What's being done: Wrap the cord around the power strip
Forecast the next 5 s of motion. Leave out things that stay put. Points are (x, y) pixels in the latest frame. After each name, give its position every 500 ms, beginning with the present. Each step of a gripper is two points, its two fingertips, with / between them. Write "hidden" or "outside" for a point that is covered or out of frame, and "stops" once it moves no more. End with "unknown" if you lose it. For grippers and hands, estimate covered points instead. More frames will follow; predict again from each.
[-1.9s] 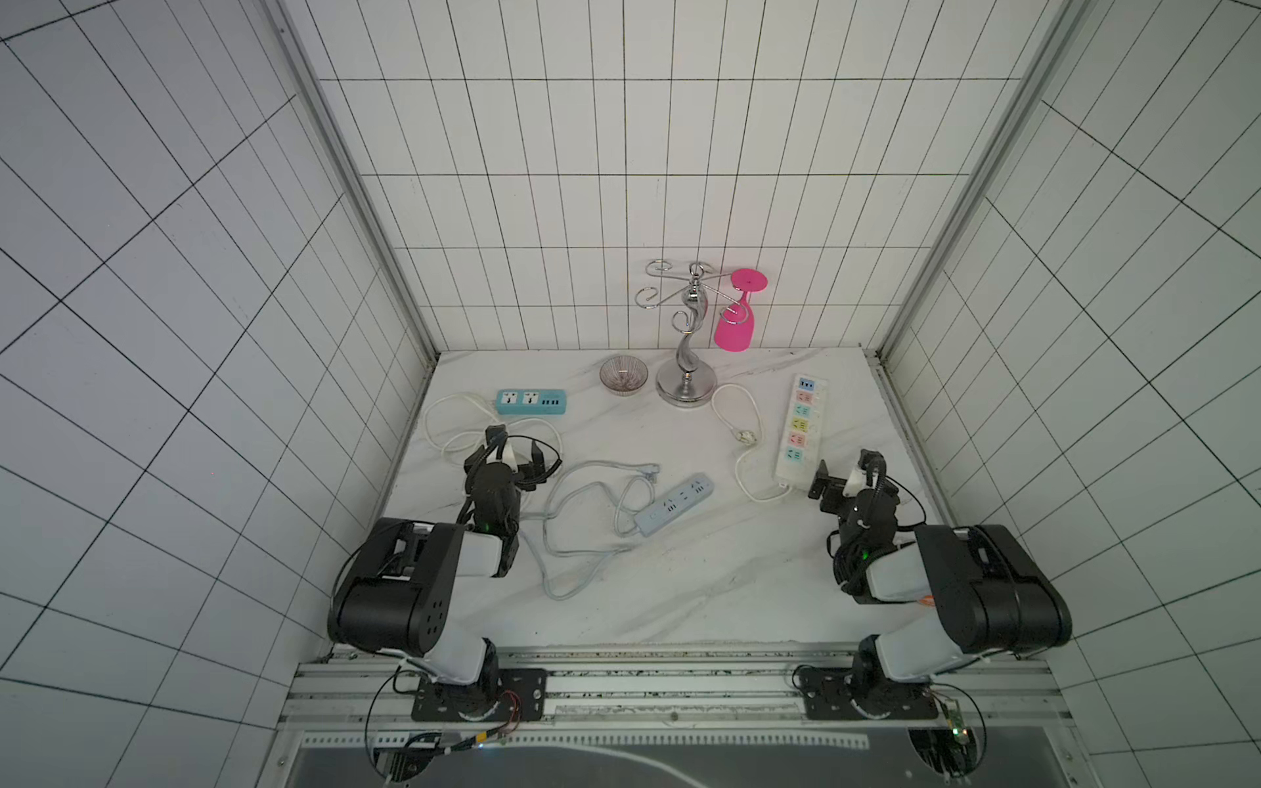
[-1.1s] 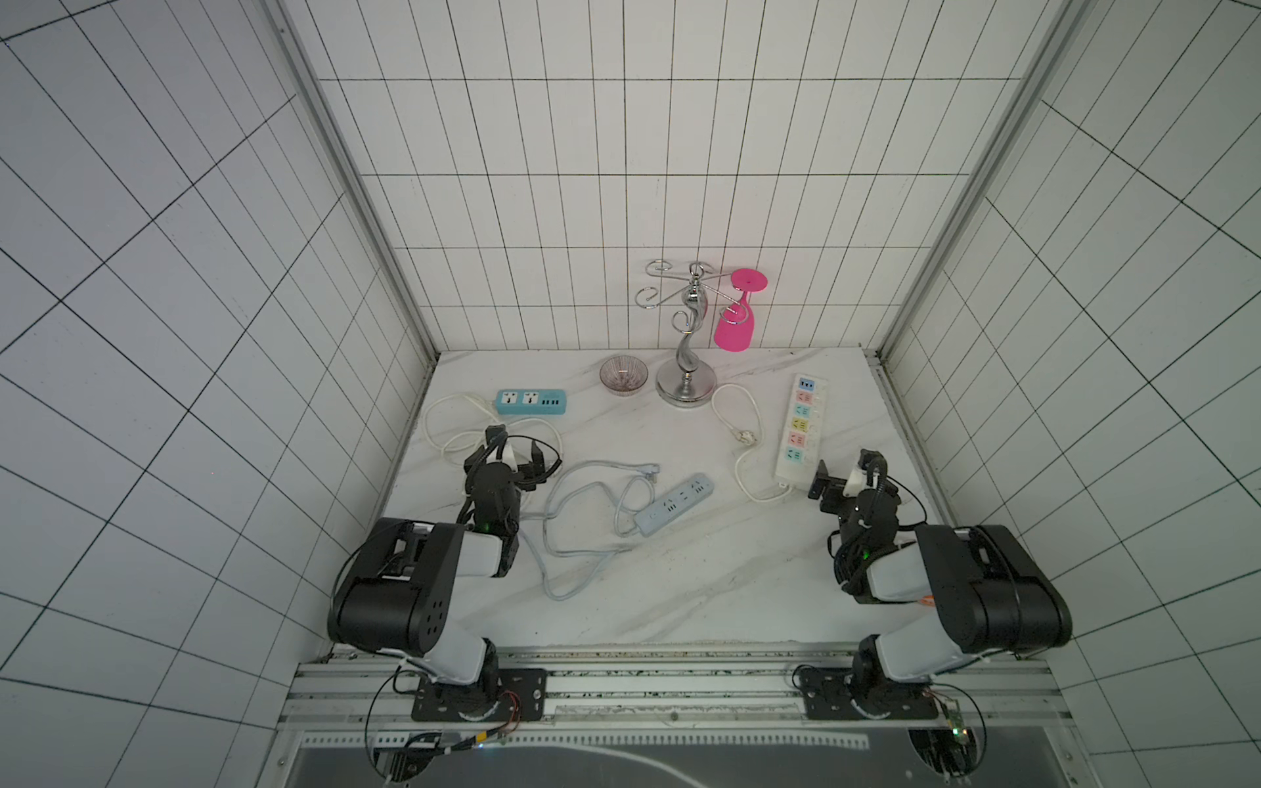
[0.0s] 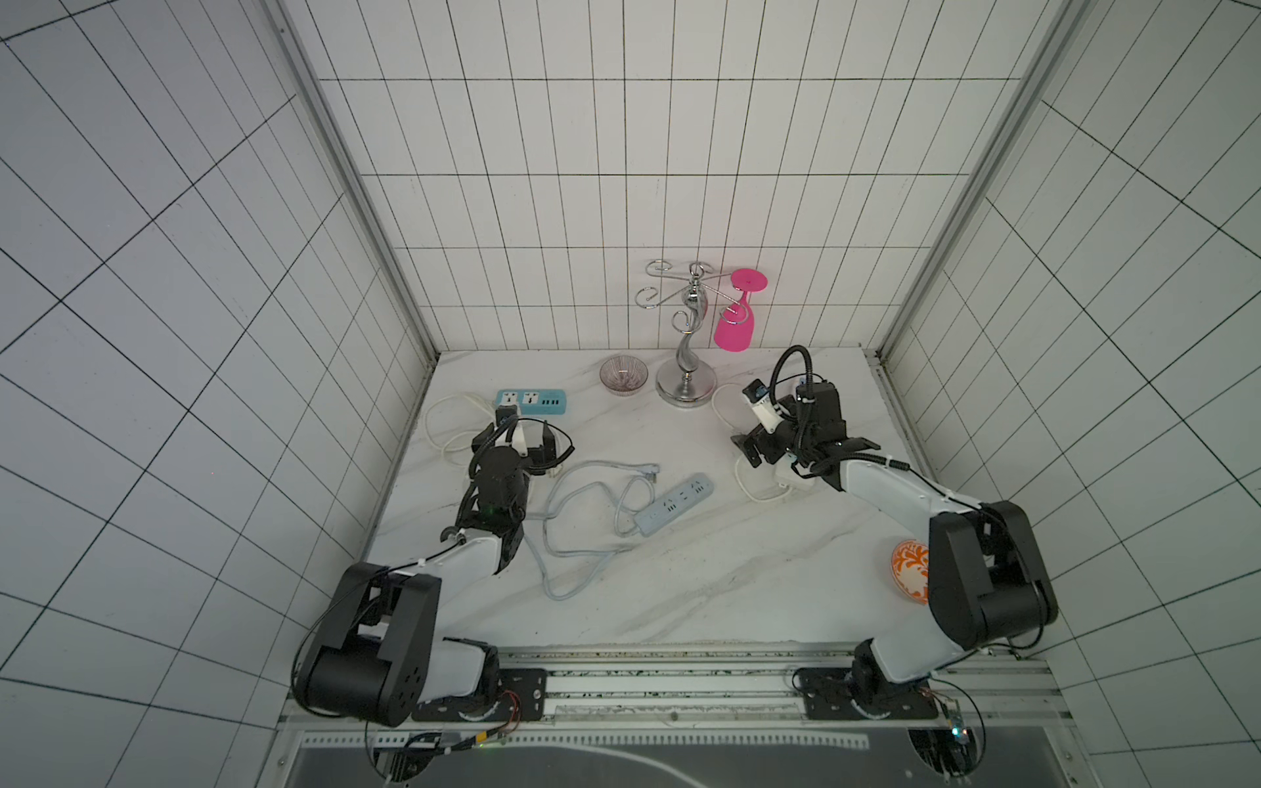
robot's left gripper: (494, 426)/(543, 424) (500, 427)/(549, 427) (503, 424)/(552, 425) (503, 425)/(552, 425) (504, 426)/(553, 427) (502, 424)/(552, 425) (502, 425)/(552, 425) (508, 423)/(557, 424) (512, 426)/(561, 428) stops
robot's right gripper: (734, 437)/(768, 408) (710, 503)/(722, 460) (697, 505)/(702, 462) (696, 511)/(699, 473) (692, 523)/(695, 486) (694, 510)/(699, 472) (694, 512)/(699, 478) (683, 529)/(688, 495) (690, 524)/(698, 491) stops

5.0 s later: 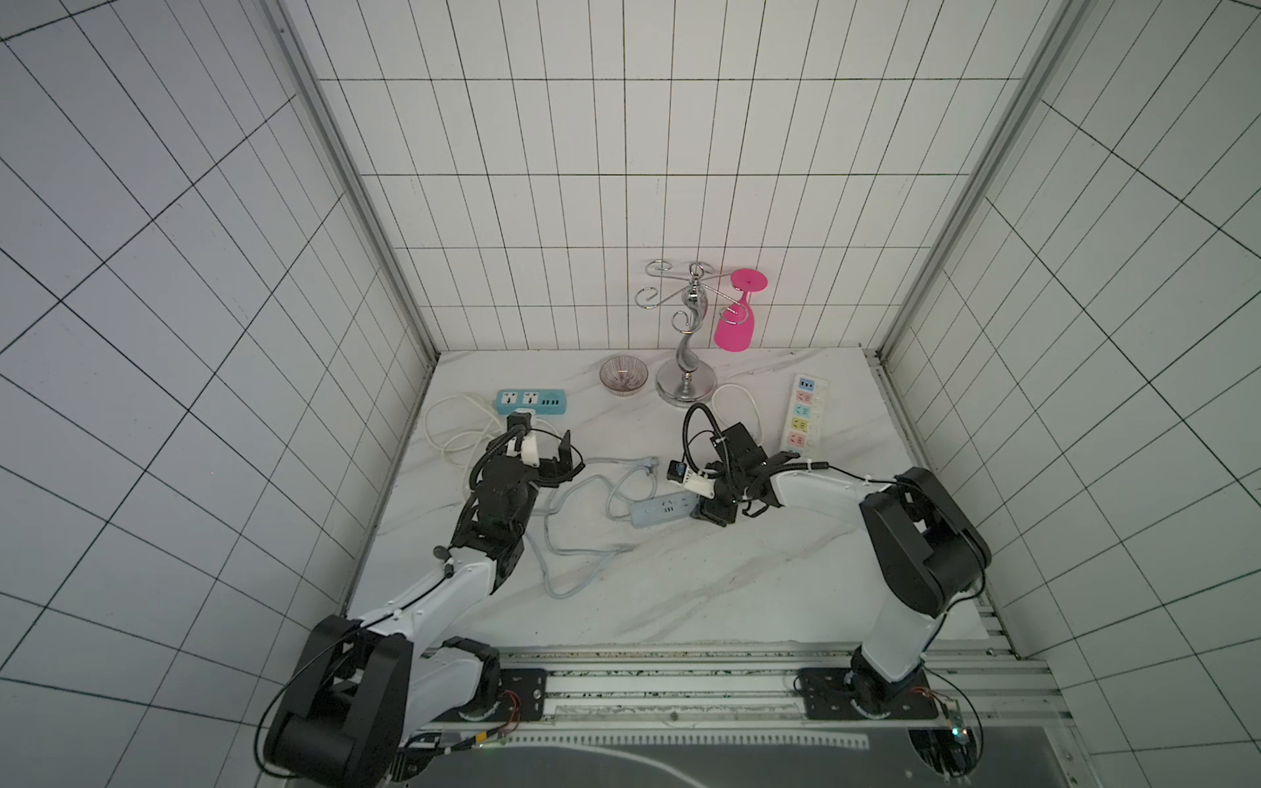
light blue power cord: (583, 516) (581, 514) (583, 506) (588, 499) (592, 492) stops
robot's right gripper: (693, 521)/(700, 493) (691, 526)/(697, 499) (684, 526)/(693, 502) (660, 521)/(675, 505) (652, 518)/(665, 505) (668, 537)/(681, 523) (667, 540)/(679, 526) (667, 542)/(680, 527) stops

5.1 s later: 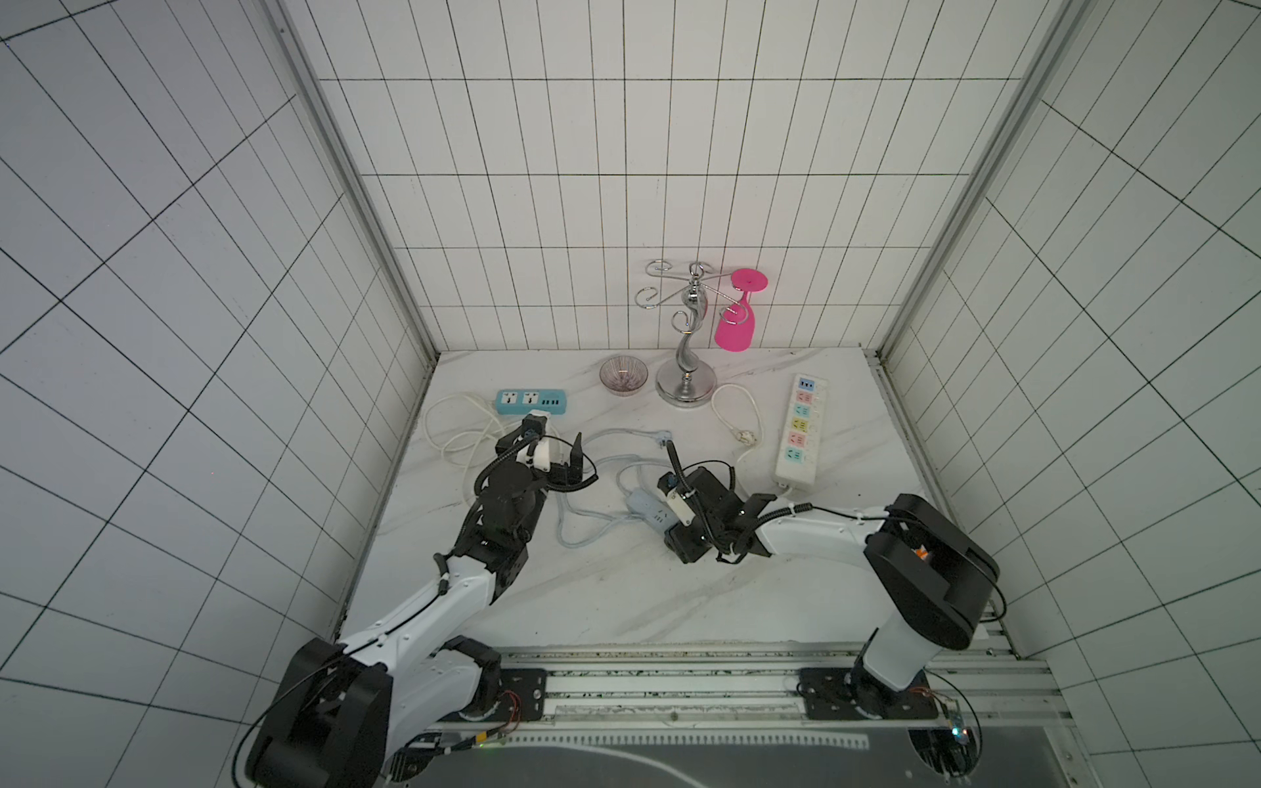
light blue power strip: (666, 518) (666, 518) (664, 518) (673, 531) (691, 500) (714, 435) (730, 429) (727, 441) (723, 449) (721, 457) (719, 465)
light blue power cord: (597, 485) (597, 485) (599, 483) (603, 481) (610, 474) (638, 450) (675, 435) (685, 437) stops
robot's left gripper: (527, 427)/(578, 436) (528, 427)/(579, 436) (531, 424)/(582, 433) (532, 424)/(583, 433) (520, 408)/(574, 419) (551, 397)/(601, 432) (591, 416)/(627, 463) (636, 427)/(660, 474) (667, 423)/(685, 464) (678, 427)/(690, 460) (686, 433)/(695, 456)
robot's right gripper: (669, 548)/(689, 532) (670, 550)/(691, 534) (672, 551)/(692, 537) (676, 557)/(693, 545) (701, 547)/(716, 532) (727, 458)/(737, 446) (738, 459)/(735, 443) (744, 473)/(736, 455) (732, 486)/(722, 467) (730, 491)/(721, 471) (734, 500)/(723, 479)

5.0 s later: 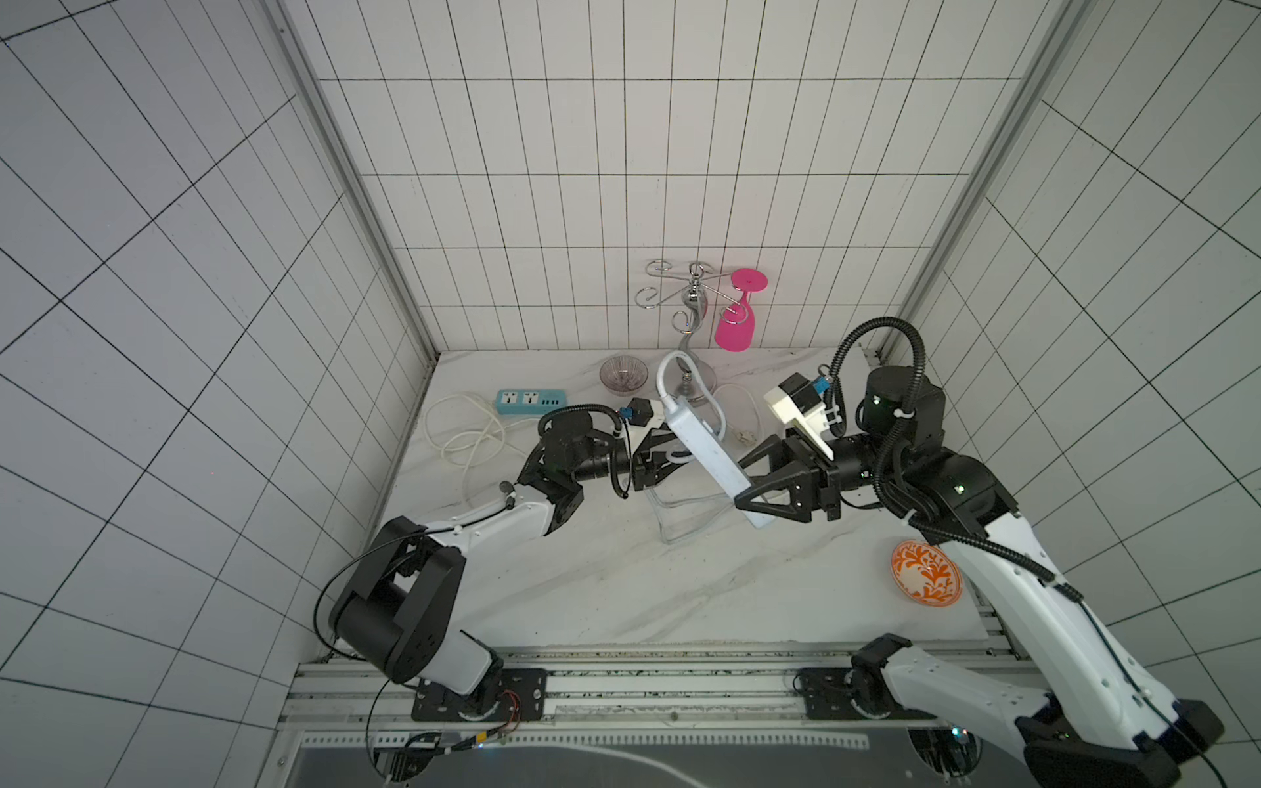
light blue power strip: (719, 465) (704, 472) (684, 444) (690, 408) (714, 382) (713, 376) (705, 375) (697, 374) (686, 358) (674, 337) (688, 393)
light blue power cord: (686, 437) (677, 435) (669, 440) (674, 428) (687, 400) (683, 401) (675, 409) (668, 418) (652, 427) (634, 436) (628, 426)
robot's left gripper: (686, 433)/(695, 456) (670, 403)/(674, 410) (639, 421)/(644, 429) (619, 424)/(636, 447) (649, 414)/(672, 442) (682, 401)/(699, 427) (696, 420)/(698, 422) (660, 432)/(662, 434) (633, 465)/(634, 468) (591, 475)/(593, 477) (585, 411)/(587, 414)
robot's right gripper: (734, 500)/(723, 479) (729, 520)/(717, 500) (688, 481)/(690, 470) (689, 426)/(695, 418) (723, 408)/(715, 397) (728, 410)/(718, 398) (731, 412)/(720, 399) (706, 398)/(709, 390) (696, 365)/(707, 360) (683, 350)/(699, 342) (694, 443)/(707, 421)

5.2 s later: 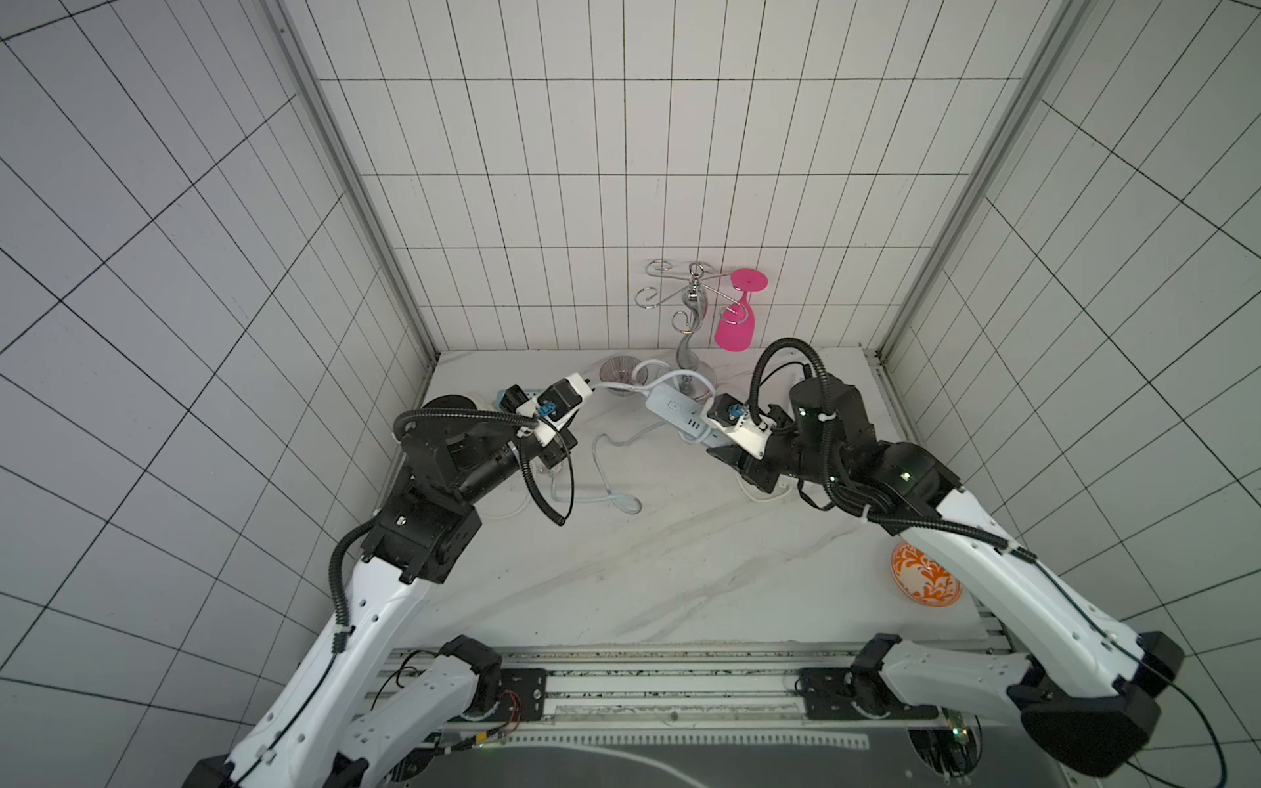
light blue power strip: (696, 424) (703, 491) (697, 487) (697, 435) (686, 386) (701, 349) (711, 305) (712, 312) (714, 313) stops
light blue power cord: (627, 420) (634, 416) (654, 426) (664, 443) (658, 429) (666, 414) (682, 382) (684, 383) (686, 384) (689, 384) (672, 393)
robot's left gripper: (588, 386)/(591, 389) (613, 335)/(615, 338) (650, 369)/(651, 372) (671, 437)/(672, 440) (654, 461)/(655, 464) (634, 452)/(641, 467) (636, 452)/(652, 476) (653, 421)/(672, 443) (668, 436)/(680, 453) (671, 455)/(672, 458) (609, 457)/(611, 460)
robot's right gripper: (709, 450)/(721, 425) (710, 515)/(711, 482) (705, 515)/(702, 478) (693, 463)/(696, 423) (687, 411)/(701, 379) (711, 381)/(732, 358) (714, 344)/(738, 319) (713, 353)/(736, 327) (714, 356)/(736, 330) (722, 352)/(745, 326) (739, 333)/(763, 312)

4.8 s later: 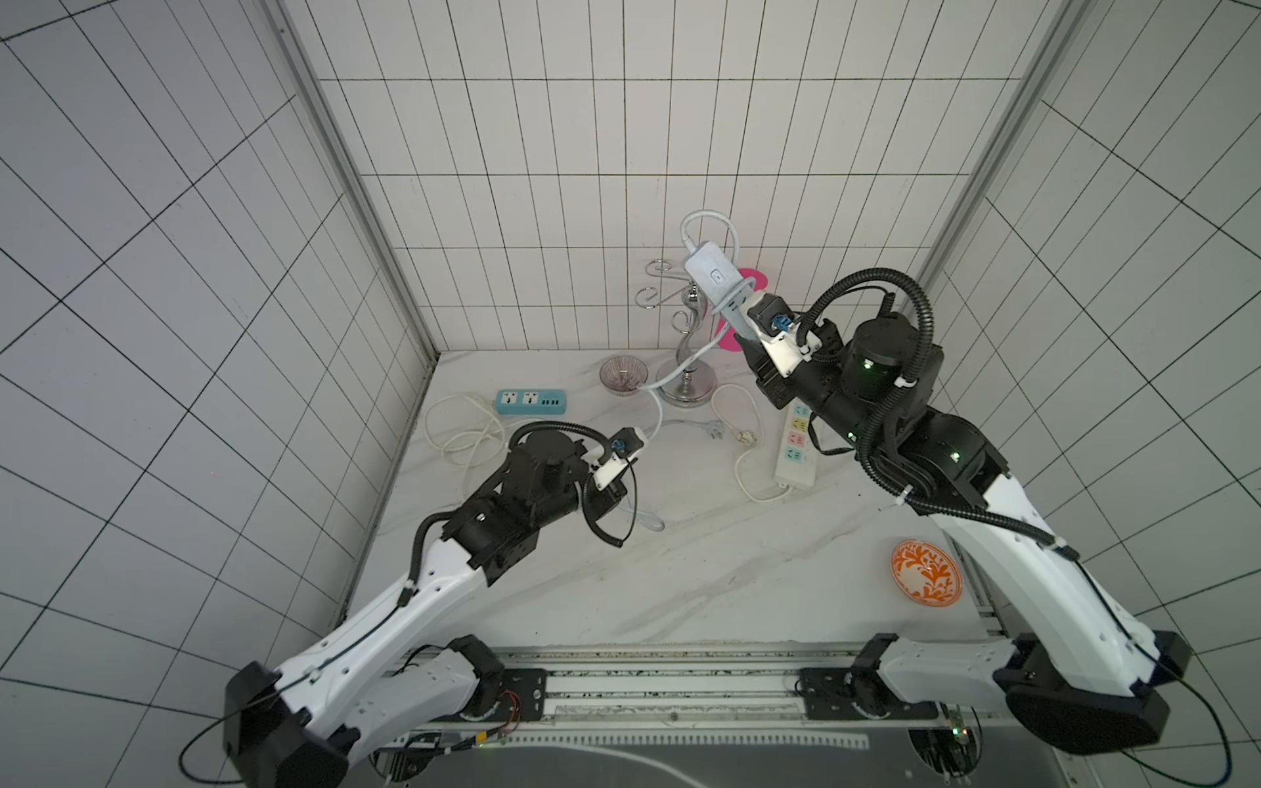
light blue power strip: (733, 301) (709, 327) (705, 370) (697, 411) (695, 426) (694, 433) (694, 441) (693, 440) (678, 403) (667, 404) (660, 431)
light blue power cord: (688, 382) (648, 410) (634, 398) (636, 405) (640, 416) (645, 428) (646, 435) (638, 425) (635, 431) (630, 437) (622, 444)
robot's left gripper: (633, 458)/(635, 460) (602, 448)/(604, 451) (591, 367)/(593, 369) (612, 344)/(613, 347) (633, 353)/(635, 357) (637, 383)/(638, 386) (648, 396)/(649, 399) (616, 350)/(617, 353) (601, 424)/(603, 427) (582, 426)/(584, 429) (595, 378)/(597, 382)
robot's right gripper: (740, 334)/(765, 312) (731, 350)/(750, 328) (720, 394)/(735, 366) (711, 436)/(720, 405) (698, 459)/(703, 427) (715, 459)/(724, 427) (704, 453)/(713, 421) (702, 461)/(712, 430) (709, 422)/(727, 392) (678, 412)/(689, 389) (685, 434)/(695, 409)

